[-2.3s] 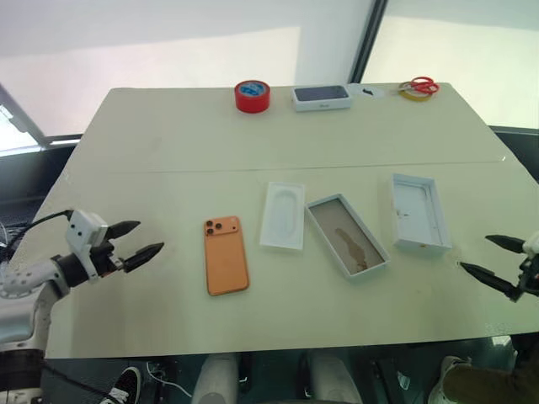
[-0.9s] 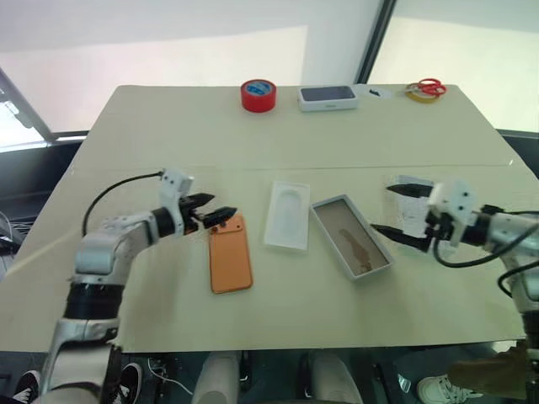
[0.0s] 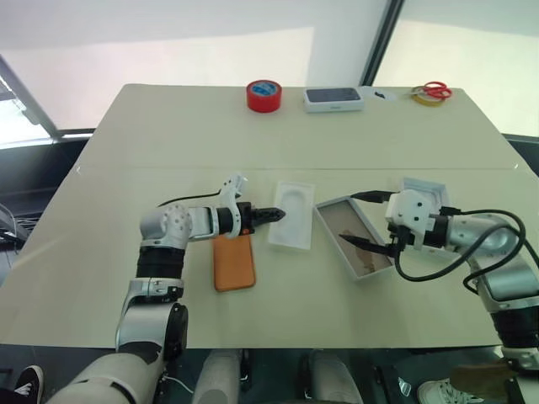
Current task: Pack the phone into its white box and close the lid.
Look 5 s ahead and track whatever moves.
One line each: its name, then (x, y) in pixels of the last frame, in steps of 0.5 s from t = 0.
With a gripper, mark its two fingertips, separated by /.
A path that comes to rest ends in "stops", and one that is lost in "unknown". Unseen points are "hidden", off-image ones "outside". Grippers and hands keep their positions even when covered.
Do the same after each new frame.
orange phone: (233, 252) (233, 252) (233, 252) (233, 252) (233, 252) (233, 252) (231, 252) (228, 254) (226, 255) stops
white insert tray: (291, 215) (290, 202) (288, 187) (287, 167) (301, 176) (317, 198) (320, 208) (317, 210) (312, 210) (306, 210) (304, 210)
white box base with brown interior: (355, 239) (353, 233) (352, 226) (333, 217) (319, 214) (320, 215) (319, 214) (317, 214) (312, 214) (306, 213) (304, 213)
white box lid with phone picture: (430, 217) (430, 217) (430, 217) (430, 217) (428, 217) (429, 217) (427, 216) (424, 214) (421, 213) (416, 212) (415, 211)
left gripper: (280, 215)/(286, 213) (274, 208)/(278, 206) (271, 195)/(274, 193) (270, 179)/(273, 176) (283, 187)/(286, 184) (299, 206)/(302, 203) (298, 205)/(302, 201) (265, 198)/(274, 207) (241, 198)/(254, 217) (235, 202)/(248, 221) (202, 230)/(213, 235)
right gripper: (349, 196)/(338, 235) (352, 219)/(344, 246) (354, 245)/(351, 257) (332, 247)/(332, 255) (349, 223)/(346, 243) (374, 209)/(367, 236) (372, 197)/(363, 222) (340, 203)/(336, 214) (312, 212)/(312, 214) (298, 211)/(298, 213) (265, 221)/(264, 224)

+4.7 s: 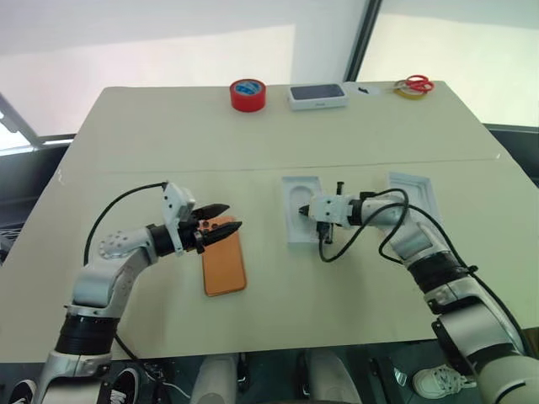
orange phone: (222, 256) (222, 256) (225, 255) (237, 249) (234, 245) (232, 243) (233, 238) (231, 230) (230, 224) (233, 218) (238, 211)
white box base with brown interior: (305, 213) (303, 213) (305, 213) (312, 214) (309, 214) (307, 214) (308, 214) (311, 214) (311, 214) (305, 217) (302, 224)
left gripper: (230, 206)/(243, 222) (195, 243)/(206, 243) (208, 258)/(217, 253) (224, 249)/(232, 244) (230, 246)/(236, 241) (230, 245)/(235, 241) (230, 240)/(235, 236) (229, 232)/(233, 228) (228, 226)/(232, 222) (231, 221)/(235, 216) (236, 214)/(240, 210)
right gripper: (299, 209)/(299, 211) (252, 230)/(252, 232) (250, 245)/(250, 248) (255, 240)/(255, 243) (252, 239)/(252, 241) (251, 238)/(251, 240) (263, 236)/(263, 240) (291, 237)/(291, 245) (309, 242)/(309, 252) (303, 248)/(303, 255) (298, 256)/(297, 262)

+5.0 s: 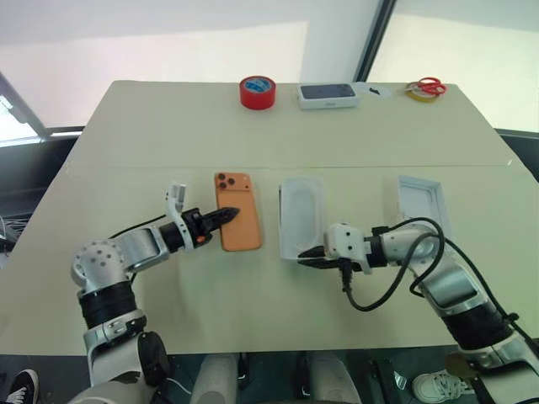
orange phone: (238, 211) (237, 212) (242, 213) (272, 215) (292, 220) (301, 223) (304, 225) (318, 229) (336, 233) (347, 235) (345, 234)
white box base with brown interior: (302, 224) (303, 228) (301, 227) (304, 228) (304, 228) (305, 228) (306, 228) (319, 231) (336, 236) (347, 238) (346, 237)
white box lid with phone picture: (424, 215) (424, 215) (424, 215) (428, 216) (428, 216) (429, 217) (430, 217) stops
left gripper: (236, 214)/(240, 210) (236, 215)/(240, 210) (239, 215)/(244, 210) (269, 216)/(275, 212) (289, 222)/(294, 218) (294, 221)/(298, 217) (290, 216)/(295, 211) (297, 221)/(301, 218) (314, 230)/(317, 230) (333, 233)/(335, 235) (308, 240)/(310, 241)
right gripper: (298, 256)/(297, 262) (293, 205)/(291, 221) (291, 244)/(291, 247) (311, 215)/(311, 218) (336, 205)/(328, 233) (339, 201)/(328, 235) (335, 200)/(324, 234) (344, 208)/(336, 234) (360, 222)/(356, 233) (374, 235)/(374, 238) (380, 234)/(380, 237)

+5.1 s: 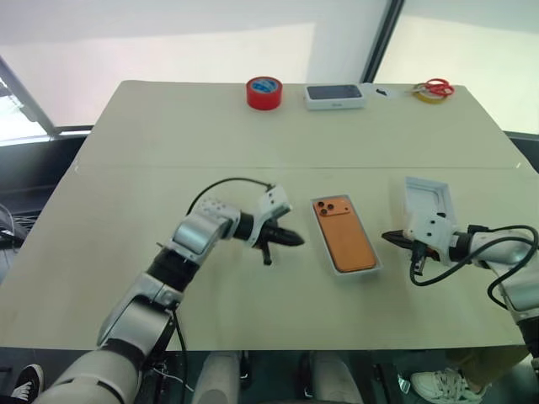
white box lid with phone picture: (433, 217) (436, 219) (435, 218) (434, 217) (432, 215) (429, 212) (427, 210) (390, 213) (344, 217) (316, 221) (325, 221)
left gripper: (303, 241)/(305, 242) (323, 242)/(324, 244) (323, 226)/(327, 231) (297, 192)/(306, 215) (264, 206)/(268, 247) (261, 211)/(267, 254) (259, 216)/(265, 262) (266, 218)/(271, 249) (275, 221)/(278, 234) (294, 227)/(295, 230) (316, 231)/(317, 234)
right gripper: (382, 234)/(382, 237) (380, 244)/(379, 247) (386, 233)/(383, 239) (406, 185)/(387, 205) (420, 205)/(391, 216) (408, 206)/(394, 215) (395, 206)/(396, 215) (367, 213)/(367, 218) (333, 221)/(331, 222) (311, 227)/(307, 225) (321, 221)/(318, 219)

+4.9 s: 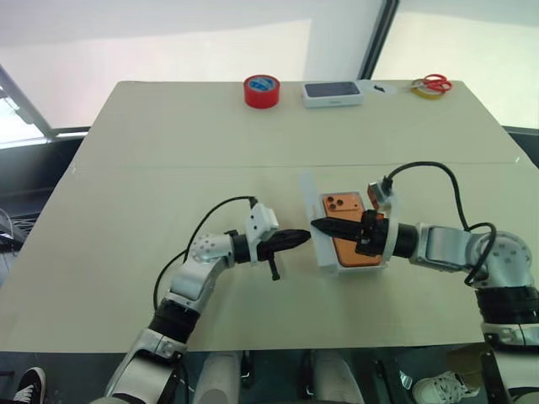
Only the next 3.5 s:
white box base with brown interior: (353, 232) (361, 233) (359, 234) (362, 234) (369, 234) stops
white box lid with phone picture: (319, 221) (349, 221) (359, 228) (361, 229) (368, 228) stops
left gripper: (310, 233)/(311, 236) (341, 225)/(343, 227) (349, 231)/(351, 234) (334, 237)/(336, 239) (344, 233)/(345, 236) (347, 224)/(348, 226) (307, 206)/(315, 224) (253, 193)/(269, 221)
right gripper: (313, 224)/(310, 222) (352, 209)/(349, 207) (385, 197)/(375, 202) (387, 206)/(385, 208) (387, 211)/(385, 213) (382, 210)/(380, 212) (391, 206)/(380, 223) (409, 204)/(390, 235)

